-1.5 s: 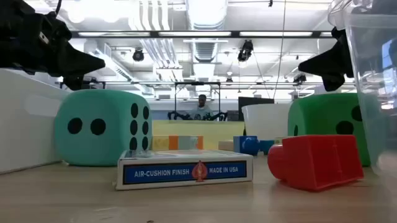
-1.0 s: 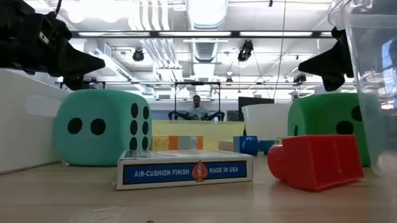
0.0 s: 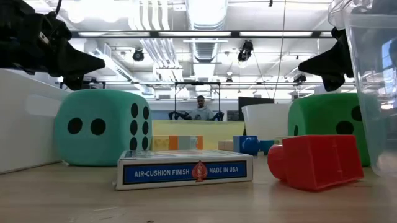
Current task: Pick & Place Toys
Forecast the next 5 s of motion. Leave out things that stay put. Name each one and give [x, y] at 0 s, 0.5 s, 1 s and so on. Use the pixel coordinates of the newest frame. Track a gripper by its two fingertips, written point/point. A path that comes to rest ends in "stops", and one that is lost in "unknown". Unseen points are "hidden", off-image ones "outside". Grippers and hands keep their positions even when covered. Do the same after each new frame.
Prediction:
robot's left gripper: [105, 65]/[104, 64] [105, 65]/[104, 64] [105, 65]/[104, 64] [106, 61]/[106, 60] [107, 57]/[107, 56] [114, 45]/[114, 40] [119, 80]/[122, 70] [112, 110]/[116, 106] [112, 126]/[116, 126] [116, 137]/[120, 139] [120, 147]/[123, 151]
robot's right gripper: [298, 67]/[297, 68] [298, 67]/[297, 68] [298, 67]/[297, 68] [298, 67]/[297, 68] [298, 67]/[297, 68] [298, 67]/[297, 68] [297, 66]/[297, 67] [292, 42]/[292, 42] [282, 33]/[282, 34] [271, 36]/[270, 37] [270, 36]/[270, 37]

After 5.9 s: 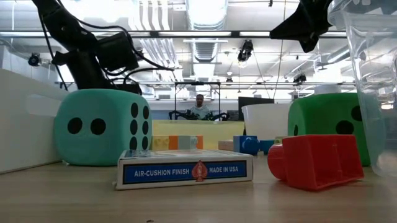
yellow toy block: hidden hidden [104, 90] [75, 83] [27, 71] hidden hidden hidden hidden hidden hidden
robot's left gripper: [121, 146]/[122, 147] [109, 129]/[110, 129] [101, 103]/[100, 101] [75, 75]/[69, 69] [5, 63]/outside outside outside outside outside outside outside

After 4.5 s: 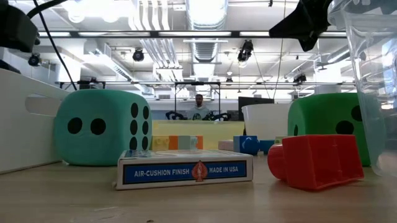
robot's left gripper: outside outside [95, 58]/[88, 25] [129, 74]/[129, 51] [133, 75]/[135, 53] [126, 91]/[133, 78] [122, 105]/[129, 94] [121, 104]/[126, 90] [121, 104]/[128, 91] [126, 104]/[133, 94] [128, 102]/[126, 80]

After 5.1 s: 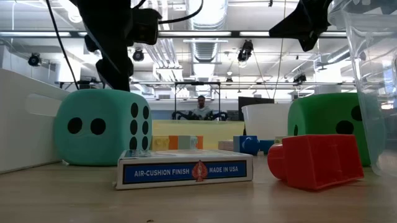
teal foam die: [103, 128] [103, 128] [103, 128] [103, 128] [101, 127] [98, 125] [101, 126] [104, 126] [108, 102] [135, 81] [166, 64]
robot's left gripper: [128, 100]/[126, 73] [128, 102]/[131, 84] [122, 104]/[117, 80] [126, 112]/[110, 88] [126, 125]/[105, 100] [124, 127]/[101, 96] [118, 118]/[112, 109] [123, 111]/[116, 102] [123, 84]/[117, 74] [149, 64]/[145, 58] [171, 50]/[171, 49]

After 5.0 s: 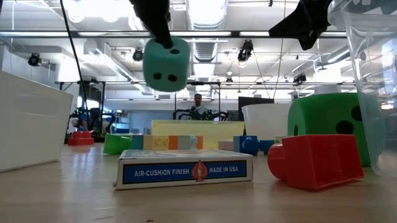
teal foam die: [166, 64] [167, 72] [172, 74] [176, 82] [176, 101] [170, 114] [170, 119] [169, 124] [168, 126] stops
robot's left gripper: [171, 50]/[171, 49] [169, 60]/[170, 61] [174, 62]/[175, 63] [177, 72]/[177, 74] [178, 90]/[179, 92] [172, 103]/[173, 105] [171, 109]/[172, 112] [171, 113]/[172, 116] [169, 117]/[170, 120] [169, 117]/[171, 122] [168, 114]/[173, 123]

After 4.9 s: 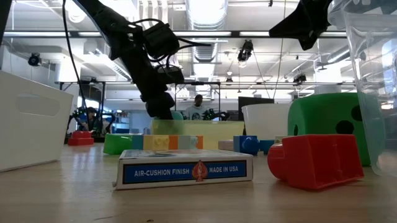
green toy block: [118, 144] [118, 144] [118, 144] [118, 144] [118, 144] [118, 144] [118, 144] [117, 144] [116, 144] [113, 143] [110, 141]
robot's left gripper: [168, 114]/[173, 123] [169, 110]/[174, 119] [168, 97]/[174, 104] [145, 88]/[157, 87] [124, 91]/[142, 85] [120, 98]/[137, 94] [119, 126]/[137, 126] [122, 136]/[140, 137] [118, 146]/[135, 150] [121, 149]/[132, 152] [125, 151]/[125, 151]

